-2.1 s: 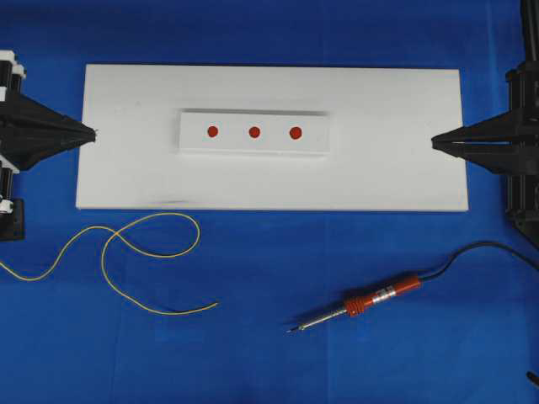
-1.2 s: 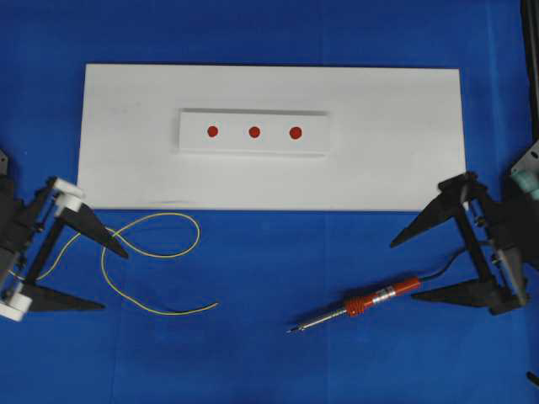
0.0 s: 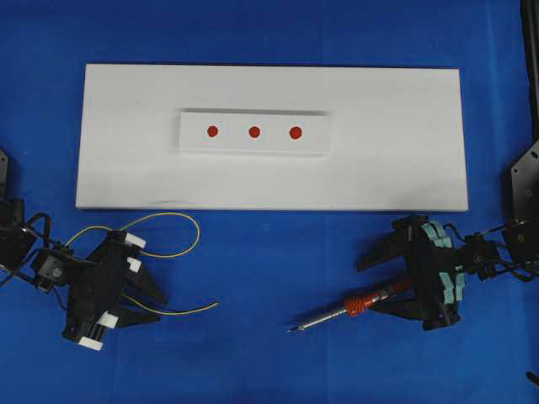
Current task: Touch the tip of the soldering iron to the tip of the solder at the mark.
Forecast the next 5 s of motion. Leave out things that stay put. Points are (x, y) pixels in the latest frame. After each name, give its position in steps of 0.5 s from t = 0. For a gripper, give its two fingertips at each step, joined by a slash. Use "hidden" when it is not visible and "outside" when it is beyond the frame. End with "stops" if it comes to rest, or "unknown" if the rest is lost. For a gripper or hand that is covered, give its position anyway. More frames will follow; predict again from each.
yellow solder wire: (116, 258) (117, 260) (116, 250) (109, 216) (108, 201) (108, 192) (110, 190) stops
red-handled soldering iron: (361, 303) (356, 289) (369, 280) (366, 200) (339, 149) (324, 121) (324, 121) (321, 123) (308, 126) (283, 131) (280, 131)
robot's left gripper: (160, 308)/(151, 327) (163, 319)/(161, 324) (157, 304)/(155, 309) (156, 196)/(156, 201) (157, 139)/(158, 144) (162, 139)/(163, 144) (172, 151)/(173, 156) (175, 153)/(176, 158) stops
robot's right gripper: (376, 311)/(366, 273) (368, 297)/(366, 290) (388, 297)/(386, 290) (379, 199)/(379, 191) (340, 136)/(341, 129) (333, 133)/(334, 126) (333, 133)/(334, 126) (333, 134)/(334, 127) (317, 137)/(319, 130) (295, 141)/(296, 135) (295, 142)/(296, 136)

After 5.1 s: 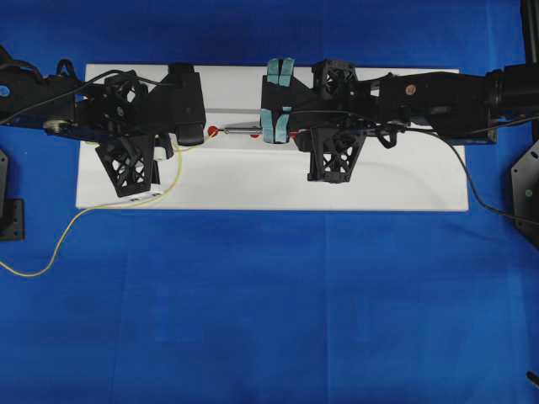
yellow solder wire: (112, 190) (112, 190) (112, 190) (112, 190) (111, 190) (105, 190) (100, 189) (102, 189) (108, 187) (115, 179) (116, 176)
red-handled soldering iron: (280, 131) (280, 131) (280, 131) (280, 131) (280, 131) (280, 131) (284, 126) (302, 120) (322, 115) (333, 114) (334, 119)
robot's left gripper: (175, 154)/(176, 158) (175, 154)/(176, 159) (176, 154)/(176, 159) (175, 154)/(176, 159) (175, 153)/(176, 158) (142, 148)/(143, 154) (128, 149)/(128, 154) (128, 149)/(128, 154) (184, 150)/(184, 155) (224, 157)/(225, 162) (216, 159)/(217, 163)
robot's right gripper: (295, 142)/(296, 136) (295, 143)/(296, 136) (295, 143)/(296, 136) (295, 142)/(296, 136) (294, 143)/(296, 136) (295, 143)/(296, 136) (294, 137)/(295, 130) (316, 128)/(317, 122) (331, 125)/(333, 118) (343, 127)/(345, 120) (344, 128)/(345, 121)

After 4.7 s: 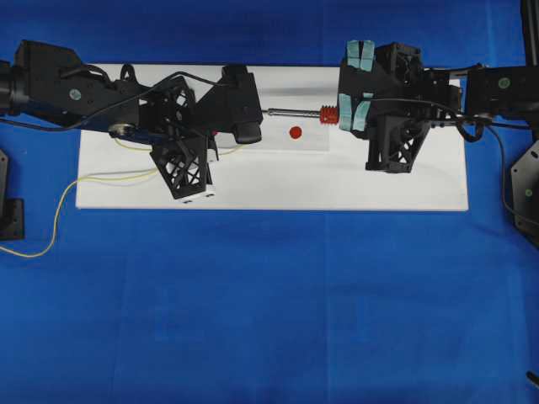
red-handled soldering iron: (335, 115) (332, 121) (330, 127) (327, 132) (327, 132) (327, 132) (327, 132) (328, 130) (332, 125) (336, 121) (373, 111)
robot's left gripper: (220, 157)/(221, 162) (215, 159)/(216, 164) (215, 159)/(216, 164) (216, 159)/(217, 164) (216, 159)/(216, 164) (215, 159)/(216, 164) (216, 158)/(217, 163) (216, 158)/(217, 162) (179, 144)/(180, 149) (160, 144)/(161, 149) (159, 144)/(160, 149)
robot's right gripper: (344, 128)/(345, 121) (344, 128)/(345, 121) (341, 143)/(342, 136) (336, 144)/(337, 138) (336, 144)/(337, 137) (336, 144)/(337, 137) (336, 144)/(337, 137) (336, 144)/(337, 137) (335, 144)/(336, 137) (338, 138)/(339, 131) (383, 122)/(385, 115)

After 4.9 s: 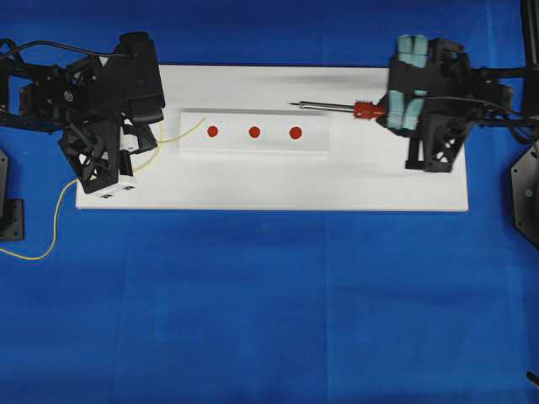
yellow solder wire: (107, 176) (112, 173) (133, 169) stops
red-handled soldering iron: (371, 110) (383, 112) (393, 112) (392, 115) (389, 119) (376, 127) (368, 132) stops
robot's left gripper: (158, 144)/(159, 150) (198, 144)/(199, 149) (257, 150)/(258, 155) (265, 157)/(266, 161) stops
robot's right gripper: (379, 123)/(381, 116) (391, 124)/(393, 117) (402, 124)/(404, 117) (407, 125)/(409, 118) (396, 134)/(398, 127) (380, 140)/(381, 133) (377, 145)/(378, 138) stops

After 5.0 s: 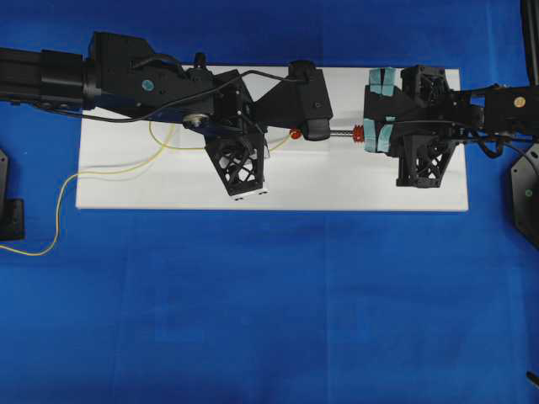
yellow solder wire: (136, 169) (126, 169) (118, 169) (112, 171) (111, 184) (110, 224) (109, 256) stops
red-handled soldering iron: (367, 134) (367, 133) (368, 130) (398, 116) (411, 143) (390, 214) (368, 272) (358, 283) (348, 294) stops
robot's left gripper: (263, 155)/(264, 159) (249, 144)/(250, 149) (216, 142)/(217, 147) (200, 141)/(201, 147) (187, 161)/(188, 166) (154, 257)/(153, 263) (160, 324)/(158, 330) (168, 324)/(167, 329) (167, 295)/(154, 348) (162, 221)/(147, 275) (99, 136)/(88, 197)
robot's right gripper: (377, 145)/(378, 139) (377, 145)/(378, 138) (375, 144)/(376, 137) (414, 125)/(416, 118) (418, 140)/(419, 132) (406, 236)/(404, 228) (373, 289)/(372, 282) (356, 305)/(355, 298) (358, 331)/(349, 279) (370, 260)/(363, 201) (437, 183)/(438, 118)

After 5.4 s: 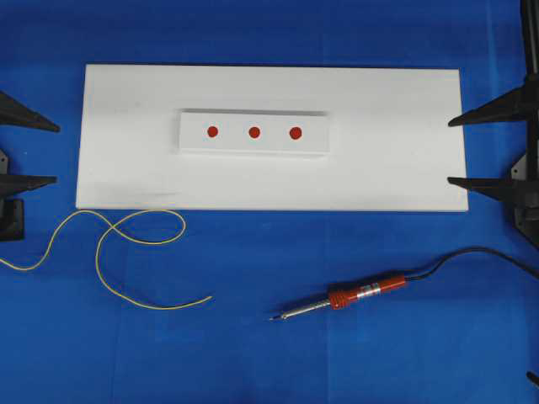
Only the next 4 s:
robot's right gripper: (452, 186)/(452, 126) (445, 195)/(443, 138) stops

